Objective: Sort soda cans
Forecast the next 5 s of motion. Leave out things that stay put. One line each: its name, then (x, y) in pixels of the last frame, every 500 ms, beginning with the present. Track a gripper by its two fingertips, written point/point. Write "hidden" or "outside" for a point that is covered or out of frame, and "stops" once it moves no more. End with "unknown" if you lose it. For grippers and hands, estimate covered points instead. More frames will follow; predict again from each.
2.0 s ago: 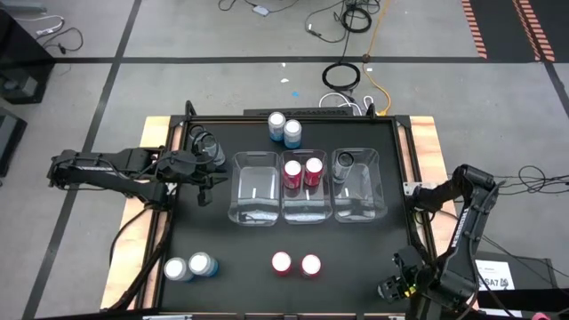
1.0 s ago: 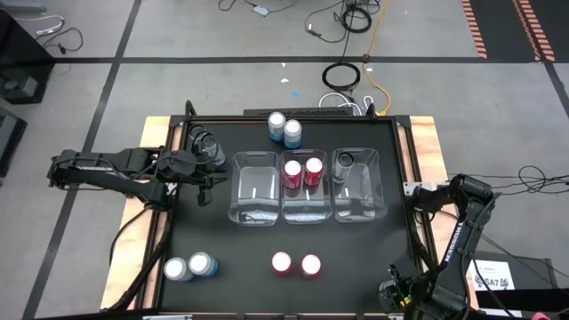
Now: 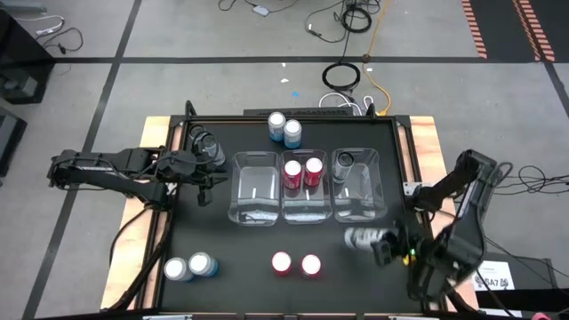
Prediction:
silver can: (366, 238) (357, 196) (365, 177) (366, 166) stops
robot's right gripper: (373, 243)/(387, 238) (363, 195)/(377, 193) (365, 183)/(381, 181) (370, 169)/(385, 167) (362, 161)/(376, 158) (358, 163)/(372, 160) (357, 162)/(374, 158) (359, 161)/(376, 159) (362, 170)/(379, 171) (363, 198)/(380, 197) (361, 221)/(378, 218)

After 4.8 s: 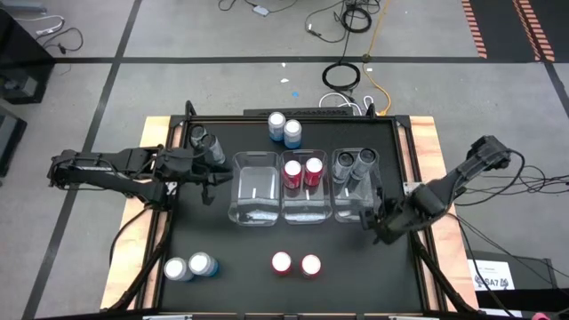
robot's left gripper: (233, 170)/(234, 177) (234, 158)/(236, 164) (223, 141)/(237, 156) (230, 139)/(241, 149) (258, 99)/(269, 109) (276, 95)/(282, 109) (278, 112)/(275, 128) stops
robot's right gripper: (365, 218)/(383, 214) (352, 232)/(369, 228) (345, 248)/(362, 242) (344, 246)/(360, 240) (343, 241)/(359, 238) (340, 232)/(357, 232) (339, 227)/(356, 228) stops

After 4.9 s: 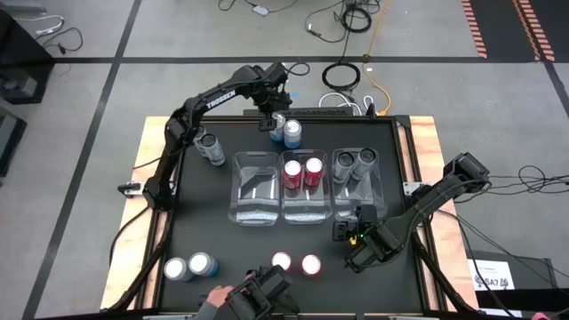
blue and white can: (276, 126) (276, 126) (276, 126) (270, 123) (263, 120) (260, 126) (260, 146) (260, 165) (265, 173) stops
robot's left gripper: (277, 112)/(276, 127) (278, 113)/(277, 129) (278, 116)/(277, 131) (278, 118)/(277, 130) (268, 112)/(269, 125) (249, 107)/(254, 120) (243, 135)/(249, 150) (255, 154)/(262, 169) (262, 160)/(270, 174) stops
robot's right gripper: (339, 227)/(356, 228) (338, 225)/(355, 227) (338, 225)/(355, 227) (338, 225)/(355, 227) (338, 226)/(355, 226) (338, 227)/(355, 225) (339, 230)/(356, 226) (340, 236)/(357, 231) (340, 238)/(357, 233) stops

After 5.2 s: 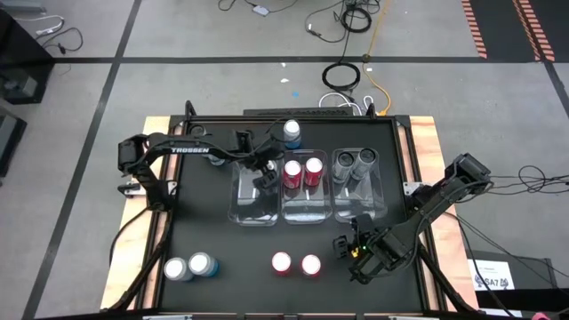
robot's left gripper: (266, 160)/(274, 176) (265, 159)/(275, 177) (264, 155)/(273, 173) (273, 151)/(282, 169) (280, 144)/(289, 163) (280, 144)/(290, 163) (283, 90)/(298, 105) (291, 97)/(305, 109) (290, 114)/(303, 125) (290, 119)/(303, 131) (286, 127)/(298, 139)

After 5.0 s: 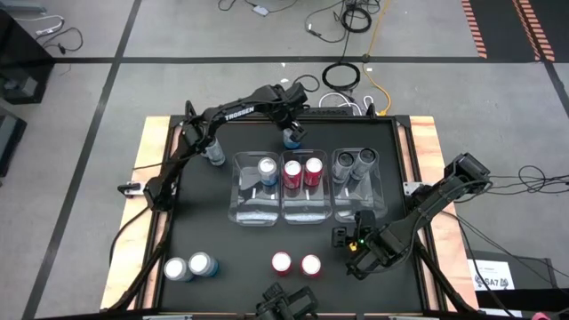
blue and white can: (292, 134) (290, 134) (276, 103) (242, 119) (244, 143) (245, 166) (248, 170) stops
robot's left gripper: (286, 127)/(298, 139) (287, 127)/(297, 136) (275, 98)/(287, 109) (237, 112)/(249, 125) (230, 153)/(241, 163) (239, 159)/(250, 169) (246, 165)/(256, 177) (246, 164)/(258, 176) (246, 166)/(257, 178) (246, 163)/(257, 175) (245, 160)/(258, 174)

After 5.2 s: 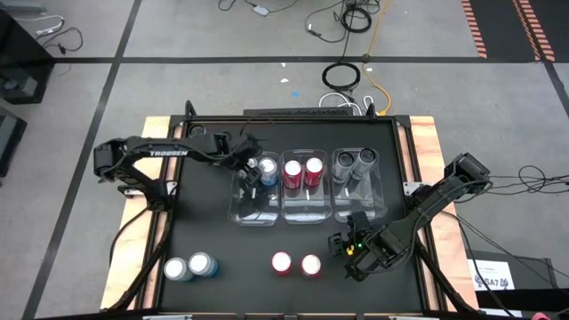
robot's left gripper: (245, 161)/(258, 174) (239, 154)/(254, 168) (232, 170)/(242, 188) (215, 160)/(230, 174) (204, 144)/(218, 156) (195, 126)/(213, 131) (192, 116)/(211, 119) (194, 122)/(213, 124) (188, 126)/(208, 128) (192, 130)/(210, 132) (194, 132)/(207, 133)
robot's right gripper: (330, 238)/(346, 234) (330, 239)/(346, 235) (330, 236)/(345, 230) (320, 229)/(334, 225) (318, 224)/(332, 222) (316, 217)/(330, 216) stops

